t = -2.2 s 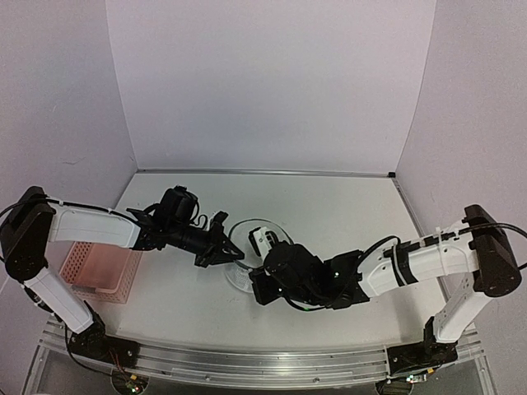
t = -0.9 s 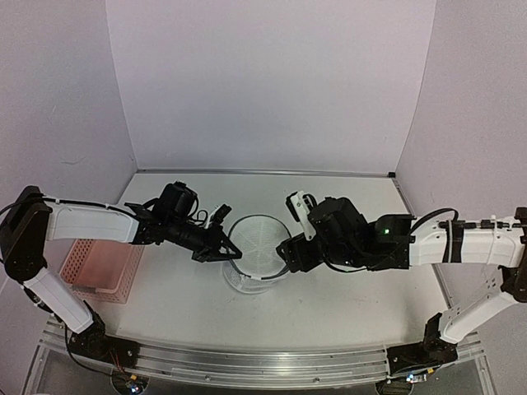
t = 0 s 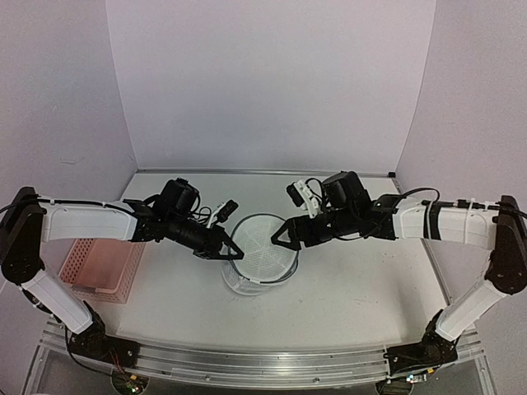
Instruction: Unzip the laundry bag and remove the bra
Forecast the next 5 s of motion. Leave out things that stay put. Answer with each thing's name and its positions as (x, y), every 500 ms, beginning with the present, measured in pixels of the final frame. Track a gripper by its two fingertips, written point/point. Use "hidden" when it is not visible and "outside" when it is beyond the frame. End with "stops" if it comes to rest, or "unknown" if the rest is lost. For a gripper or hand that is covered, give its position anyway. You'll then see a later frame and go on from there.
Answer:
white mesh laundry bag: (261, 253) (263, 253) (264, 255) (265, 256) (266, 257) (267, 262) (267, 285) stops
robot's left gripper: (242, 256)/(242, 256) (244, 255)/(246, 254) (240, 233)/(250, 230) (209, 217)/(220, 211) (205, 222)/(216, 215) (200, 225)/(212, 219) (198, 225)/(211, 219) (188, 208)/(205, 204) (136, 220)/(164, 217) (124, 239)/(147, 235) (136, 245)/(141, 245)
robot's right gripper: (273, 240)/(291, 236) (279, 239)/(280, 239) (290, 227)/(290, 227) (273, 259)/(274, 258) (272, 272)/(272, 265) (275, 291)/(276, 271) (299, 302)/(302, 275) (298, 274)/(322, 246) (285, 284)/(312, 260) (278, 291)/(303, 267) (275, 294)/(299, 271)

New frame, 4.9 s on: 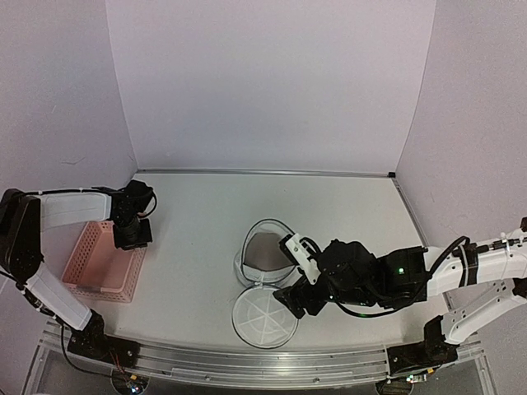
pink plastic basket: (105, 258) (118, 259) (148, 236) (181, 232) (198, 238) stops
taupe bra: (270, 252) (270, 252) (270, 252) (270, 252) (270, 252) (270, 252) (270, 252) (268, 254) (265, 256) (261, 258) (261, 260)
robot's left gripper: (134, 246)/(141, 245) (142, 241)/(144, 241) (179, 218)/(181, 218) (218, 220)/(219, 220) (233, 230)/(236, 231) (226, 214)/(242, 217) (203, 178)/(223, 178) (191, 195)/(211, 196) (191, 196)/(210, 196) (192, 198)/(211, 198) (220, 215)/(239, 215)
robot's right gripper: (275, 294)/(299, 270) (274, 295)/(298, 272) (286, 284)/(313, 265) (304, 272)/(333, 259) (296, 266)/(322, 255) (273, 251)/(294, 242) (270, 248)/(289, 241) (267, 257)/(283, 250) (264, 259)/(266, 258) (262, 258)/(263, 258) (267, 251)/(268, 250)

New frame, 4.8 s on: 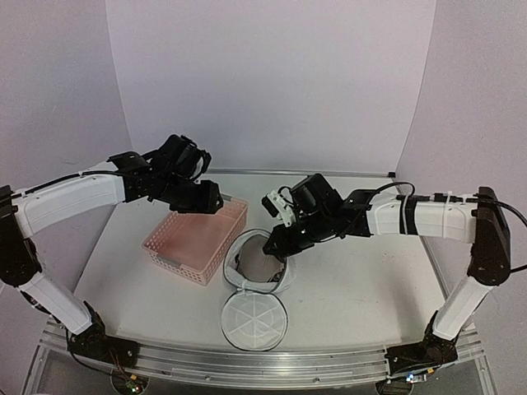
taupe bra: (260, 259) (263, 261) (265, 263) (267, 264) (270, 260) (275, 255) (289, 232) (305, 195) (309, 158) (284, 129) (236, 157)
robot's left gripper: (204, 205)/(222, 205) (234, 229)/(249, 232) (241, 236)/(254, 242) (253, 242)/(254, 242) (258, 234)/(259, 234) (261, 233)/(262, 234) (261, 234)/(262, 235) (258, 233)/(263, 235) (252, 229)/(266, 233) (215, 179)/(239, 181) (148, 180)/(178, 175)
robot's right gripper: (265, 251)/(265, 251) (271, 254)/(271, 254) (272, 255)/(272, 255) (273, 257)/(273, 257) (271, 256)/(271, 255) (288, 244)/(288, 244) (308, 215)/(308, 215) (328, 158)/(328, 158) (332, 105)/(333, 105) (295, 69)/(295, 69) (229, 95)/(229, 95)

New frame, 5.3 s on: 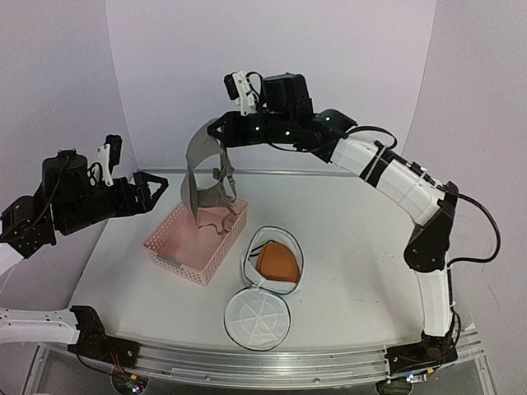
taupe bra: (207, 174) (200, 218) (196, 240) stops
robot's left gripper: (137, 189)/(166, 183) (132, 190)/(160, 184) (139, 193)/(168, 188) (146, 197)/(177, 193) (174, 207)/(206, 209) (218, 225)/(245, 232) (228, 243)/(250, 248) (243, 241)/(263, 244) (243, 243)/(263, 245) (241, 241)/(261, 242) (252, 241)/(274, 244)
robot's right gripper: (209, 131)/(209, 131) (206, 197)/(207, 197) (193, 248)/(200, 246) (201, 228)/(216, 224) (240, 197)/(257, 194) (261, 246)/(282, 239) (263, 260)/(287, 251) (260, 266)/(284, 257) (273, 266)/(281, 263) (282, 258)/(283, 257) (284, 256)/(284, 256)

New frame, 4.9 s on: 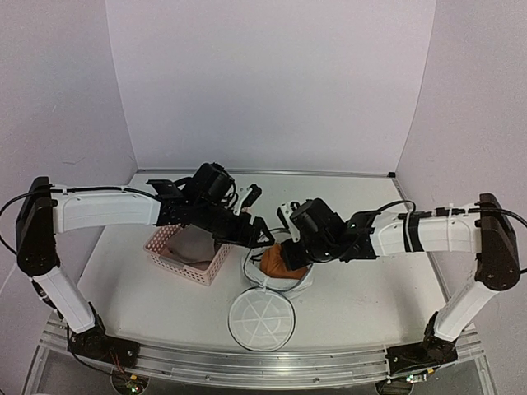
orange bra with black straps: (282, 260) (285, 262) (278, 261) (274, 262) (277, 259) (287, 252) (301, 240) (319, 219) (319, 190) (292, 160) (243, 145)
robot's left gripper: (250, 240)/(273, 242) (257, 248)/(266, 249) (264, 246)/(264, 246) (267, 247)/(268, 247) (270, 250)/(270, 250) (268, 248)/(268, 248) (267, 247)/(267, 247) (269, 246)/(270, 247) (263, 237)/(280, 240) (212, 188)/(237, 189) (137, 175)/(163, 170)
robot's right gripper: (282, 255)/(283, 255) (286, 257)/(287, 257) (279, 259)/(280, 259) (265, 264)/(266, 264) (275, 251)/(275, 251) (294, 237)/(294, 236) (310, 225)/(311, 224) (338, 183)/(339, 182) (334, 148)/(335, 147) (302, 99)/(302, 99) (233, 92)/(234, 91)

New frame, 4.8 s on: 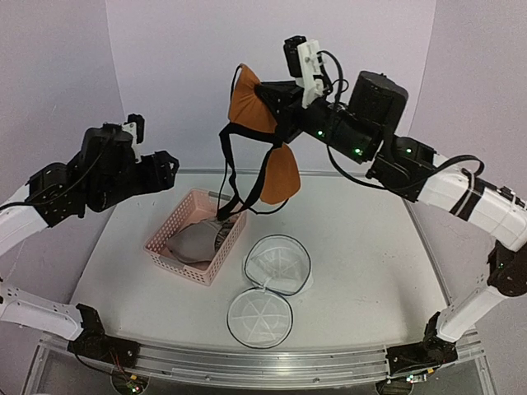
orange bra with black straps: (260, 145) (207, 146) (203, 192) (200, 232) stops
robot's left gripper: (151, 170)/(178, 165) (123, 185)/(148, 180) (115, 187)/(139, 180) (122, 191)/(147, 185) (126, 192)/(152, 188) (146, 198)/(173, 197) (191, 215)/(216, 218) (217, 259)/(238, 262) (225, 283)/(246, 286) (227, 298)/(248, 302) (238, 302)/(251, 304)
robot's right gripper: (257, 88)/(258, 88) (198, 104)/(199, 103) (189, 163)/(190, 163) (198, 231)/(200, 230) (191, 219)/(205, 211) (229, 230)/(243, 215) (293, 315)/(296, 284) (293, 346)/(291, 315) (292, 345)/(285, 321) (289, 342)/(282, 321) (280, 340)/(276, 323)

